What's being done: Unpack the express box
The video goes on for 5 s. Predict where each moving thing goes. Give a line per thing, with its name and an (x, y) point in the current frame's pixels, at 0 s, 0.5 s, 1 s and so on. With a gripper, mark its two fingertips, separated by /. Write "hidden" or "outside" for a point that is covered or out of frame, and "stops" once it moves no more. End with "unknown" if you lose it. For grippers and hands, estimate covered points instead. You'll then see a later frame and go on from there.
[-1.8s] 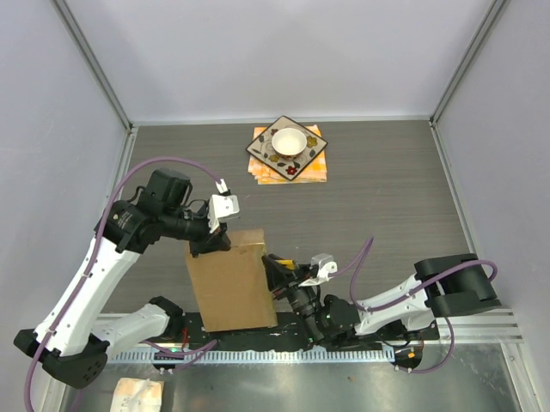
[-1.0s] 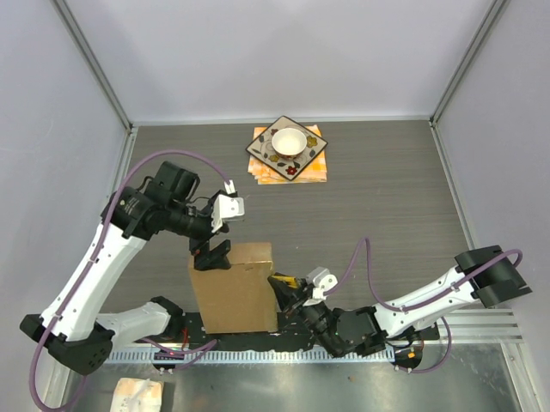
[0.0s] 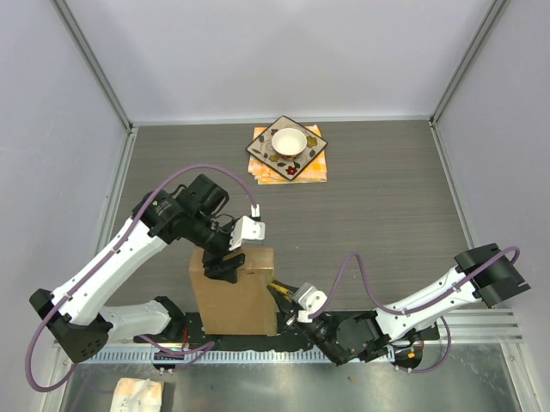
brown cardboard box: (234, 291) (234, 291) (234, 291) (233, 289) (231, 285) (229, 277) (224, 254) (224, 257) stops
yellow utility knife: (283, 291) (283, 291) (285, 290) (286, 299) (280, 334) (274, 370) stops
robot's left gripper: (240, 258)/(237, 280) (240, 258)/(237, 281) (239, 257)/(237, 280) (239, 259)/(237, 281) (233, 252)/(235, 274) (229, 240)/(230, 263) (229, 231)/(226, 255) (232, 239)/(226, 263) (231, 233)/(224, 270) (228, 234)/(223, 271) (221, 224)/(223, 262)
robot's right gripper: (268, 286)/(273, 281) (269, 286)/(274, 281) (267, 289)/(272, 285) (273, 298)/(278, 294) (286, 322)/(287, 322) (293, 316)/(299, 309) (290, 321)/(304, 304) (273, 358)/(278, 331) (270, 362)/(273, 334) (267, 374)/(266, 345) (265, 374)/(265, 365)

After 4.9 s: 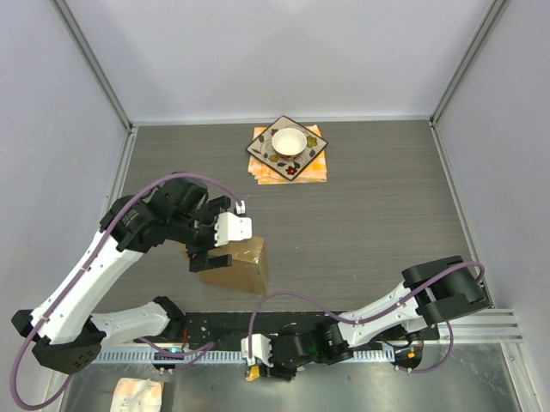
yellow utility knife: (272, 371) (273, 339) (277, 295) (272, 265) (261, 241) (257, 230) (256, 225) (248, 217) (236, 193) (231, 175) (237, 188)
robot's left gripper: (222, 227)/(222, 265) (212, 191)/(223, 232) (199, 175)/(218, 216) (211, 181)/(227, 226) (247, 220)/(246, 265) (261, 229)/(253, 268) (265, 240)/(244, 274) (260, 238)/(252, 260) (255, 237)/(255, 239) (212, 161)/(213, 163) (210, 157)/(210, 157)
robot's right gripper: (266, 375)/(265, 364) (266, 351)/(266, 350) (279, 292)/(279, 291) (281, 259)/(282, 259) (262, 240)/(262, 239) (256, 227)/(256, 226) (267, 223)/(267, 222) (251, 218)/(252, 217) (250, 207)/(251, 206) (265, 203)/(281, 188) (255, 169)/(269, 167)

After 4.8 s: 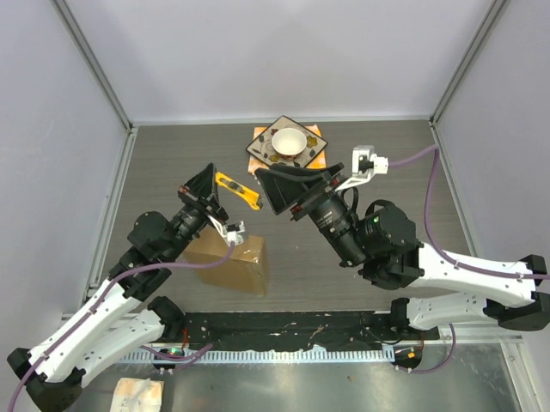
yellow utility knife: (239, 191) (233, 182) (232, 181) (232, 181) (232, 182) (250, 190) (267, 210) (271, 223) (271, 220) (273, 207) (275, 212)
robot's left gripper: (215, 166)/(215, 167) (209, 154)/(209, 154) (210, 154)/(210, 155) (207, 156)/(207, 156) (206, 157)/(208, 160) (184, 162)/(204, 199) (235, 212)/(234, 258) (246, 208)/(248, 247) (251, 241)/(251, 242) (255, 226)/(255, 226) (258, 229)/(258, 230)
robot's right gripper: (257, 170)/(271, 164) (246, 184)/(260, 183) (240, 195)/(245, 195) (243, 187)/(246, 187) (246, 188)/(247, 187) (293, 166)/(297, 164) (278, 213)/(281, 209) (277, 228)/(279, 223) (272, 234)/(272, 229) (279, 255)/(289, 211) (253, 244)/(262, 202)

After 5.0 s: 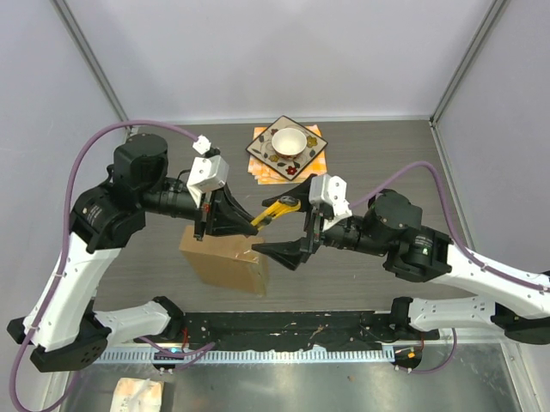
yellow utility knife: (275, 212) (270, 216) (265, 215) (262, 215) (271, 213) (265, 216) (264, 217) (272, 219) (297, 227) (296, 236) (296, 241)
robot's left gripper: (258, 229)/(258, 230) (253, 234)/(253, 235) (251, 228)/(251, 229) (251, 217)/(249, 246) (248, 223)/(246, 249) (250, 236)/(250, 236) (250, 236)/(250, 237) (236, 214)/(237, 257) (223, 225)/(221, 264) (231, 220)/(228, 259) (233, 230)/(228, 268)
robot's right gripper: (253, 244)/(262, 202) (250, 219)/(252, 205) (243, 224)/(246, 210) (243, 219)/(244, 212) (252, 217)/(253, 210) (246, 222)/(247, 214) (245, 226)/(247, 211) (255, 218)/(258, 211) (282, 228)/(285, 223) (282, 241)/(285, 236) (280, 242)/(282, 237)

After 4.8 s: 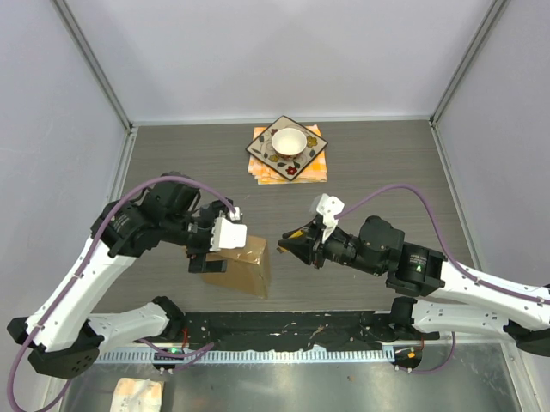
brown cardboard box: (228, 261) (228, 261) (230, 260) (228, 250) (227, 244) stops
yellow utility knife: (295, 239) (298, 245) (311, 242) (299, 235) (289, 228) (281, 226) (275, 227) stops
robot's left gripper: (230, 227)/(226, 266) (238, 232)/(232, 267) (241, 250)/(237, 275) (230, 231)/(236, 255) (229, 229)/(236, 252) (228, 230)/(236, 253) (227, 230)/(234, 253) stops
robot's right gripper: (279, 241)/(282, 236) (283, 248)/(285, 243) (300, 239)/(303, 234) (282, 233)/(285, 230) (277, 222)/(280, 219) (268, 222)/(270, 219) (263, 221)/(266, 218) (269, 221)/(271, 218) (265, 223)/(267, 220) stops

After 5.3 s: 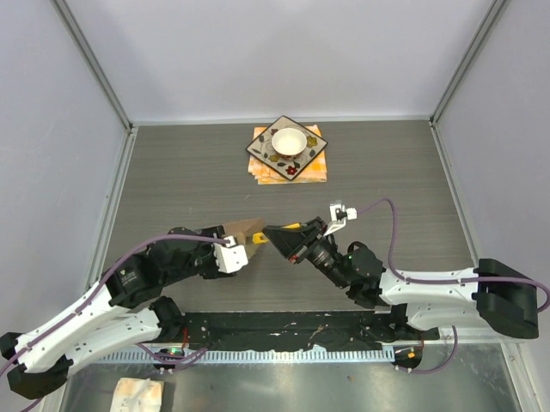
brown cardboard box: (229, 245) (230, 246) (231, 246) (228, 242) (227, 242) (237, 257) (245, 270) (244, 271) (248, 265) stops
yellow utility knife: (277, 233) (279, 239) (282, 247) (284, 247) (286, 248) (302, 261) (313, 276) (293, 297) (284, 298) (284, 295) (286, 291)
robot's left gripper: (225, 233)/(232, 256) (227, 236)/(232, 260) (229, 238)/(233, 261) (227, 234)/(232, 257) (225, 230)/(232, 253) (225, 221)/(236, 242) (239, 267)/(229, 291) (242, 268)/(232, 291) (246, 263)/(237, 285) stops
robot's right gripper: (263, 231)/(264, 229) (265, 239)/(267, 238) (269, 246)/(271, 245) (270, 245)/(272, 245) (272, 249)/(273, 249) (275, 304)/(276, 302) (308, 290)/(309, 287) (295, 309)/(296, 305) (282, 311)/(283, 308) (282, 309)/(283, 305) (284, 303)/(285, 300)

